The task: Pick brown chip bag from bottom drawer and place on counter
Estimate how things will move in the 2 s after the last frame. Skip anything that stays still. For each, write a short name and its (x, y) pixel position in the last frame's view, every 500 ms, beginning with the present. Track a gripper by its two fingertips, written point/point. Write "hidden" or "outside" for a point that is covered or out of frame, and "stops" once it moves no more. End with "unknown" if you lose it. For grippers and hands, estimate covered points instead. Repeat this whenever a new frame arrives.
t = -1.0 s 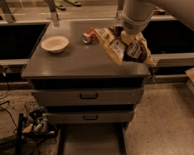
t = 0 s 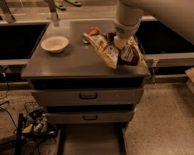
brown chip bag: (117, 50) (112, 52) (110, 54) stops
robot gripper: (119, 52)/(120, 49) (115, 54)/(116, 51) (112, 57)/(113, 54) (112, 58)/(114, 53) (111, 58)/(115, 51)

